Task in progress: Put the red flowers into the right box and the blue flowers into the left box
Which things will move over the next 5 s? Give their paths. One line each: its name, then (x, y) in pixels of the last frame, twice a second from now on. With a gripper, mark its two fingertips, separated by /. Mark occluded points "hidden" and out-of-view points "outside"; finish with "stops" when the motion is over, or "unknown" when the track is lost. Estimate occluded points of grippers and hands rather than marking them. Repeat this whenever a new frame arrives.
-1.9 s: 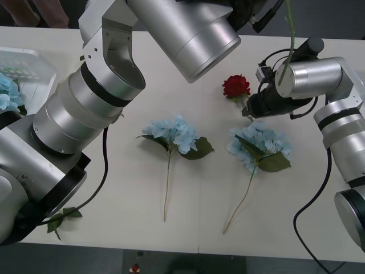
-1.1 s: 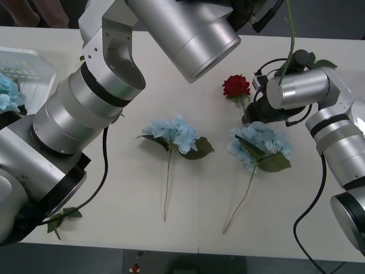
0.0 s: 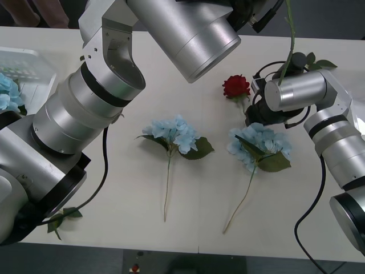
red rose: (241, 102) (249, 99) (258, 86) (311, 66) hidden hidden hidden hidden (363, 116) stops
blue hydrangea: (257, 160) (256, 160) (244, 155) (256, 159) stops
right gripper: (246, 122)/(260, 117) (253, 119)/(255, 118) (264, 103)/(267, 102) (309, 77)/(313, 76) outside outside outside outside outside outside (356, 49)/(364, 41)

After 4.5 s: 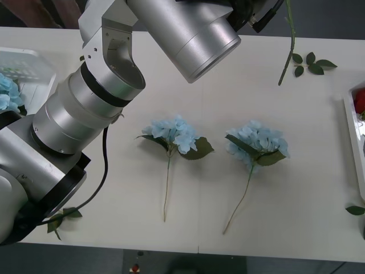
left gripper: outside outside outside outside outside outside outside outside outside (231, 34)/(225, 35) (198, 98)/(191, 97)
right gripper: outside (356, 49)/(364, 41) (331, 34)/(333, 20) (299, 33)/(299, 16) (275, 31)/(275, 17) (268, 31)/(268, 26) (268, 31)/(268, 26) outside outside outside outside

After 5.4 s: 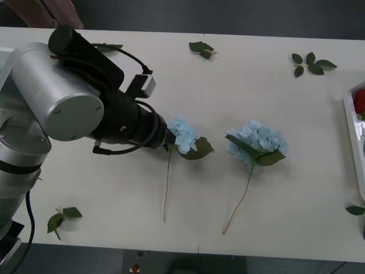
blue hydrangea: (175, 151) (175, 151) (175, 151) (175, 151) (175, 151) (177, 152) (175, 135) (142, 103) (78, 88) (14, 74) (6, 76)
blue hydrangea: (255, 158) (255, 158) (255, 158) (255, 158) (255, 158) (255, 158) (255, 158) (255, 158) (255, 158) (255, 158) (255, 146)
left gripper: (175, 140)/(166, 137) (171, 156)/(158, 150) (171, 169)/(154, 160) (181, 171)/(162, 163) (180, 175)/(161, 166) (175, 174)/(163, 169) (165, 155)/(162, 153) (159, 129)/(156, 127) outside outside outside
right gripper: outside outside outside outside (307, 136)/(313, 135) (285, 148)/(292, 146) (255, 165)/(266, 164) (244, 174)/(257, 176) (240, 177)/(255, 180) (236, 181)/(253, 184) (241, 171)/(254, 174)

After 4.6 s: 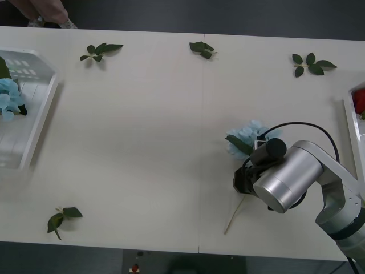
blue hydrangea: (1, 71) (7, 77) (13, 84) (18, 88) stops
blue hydrangea: (255, 158) (255, 143) (255, 129) (256, 110) (262, 74) (266, 42) (261, 25) (258, 11) (257, 11) (257, 11) (209, 13)
left gripper: outside outside outside (27, 70)/(13, 78) (81, 75)/(72, 81) (135, 80)/(130, 84) (195, 82)/(188, 86) (244, 84)/(235, 88) (245, 84)/(239, 87) (247, 85)/(243, 86) (203, 87)/(201, 88)
right gripper: (236, 182)/(252, 185) (242, 168)/(254, 171) (249, 155)/(256, 156) (255, 138)/(258, 139) (259, 108)/(259, 108) (260, 80)/(259, 79) (253, 56)/(251, 55) (247, 38)/(246, 36) stops

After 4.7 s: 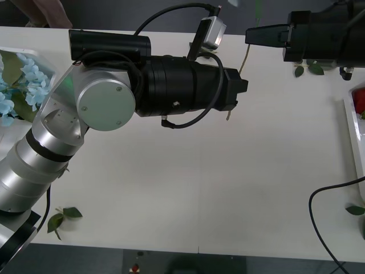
blue hydrangea: (257, 11) (177, 15) (97, 18) (48, 20) hidden hidden hidden (1, 98) hidden hidden hidden
left gripper: (248, 85)/(245, 86) (174, 88)/(172, 89) (101, 90)/(99, 91) (56, 92)/(55, 93) outside outside outside outside outside (87, 87)/(67, 77) (105, 95)/(86, 80)
right gripper: (247, 38)/(245, 36) (248, 36)/(248, 34) (250, 35)/(251, 31) (269, 40)/(268, 45) (314, 57)/(307, 82) outside outside outside outside outside outside

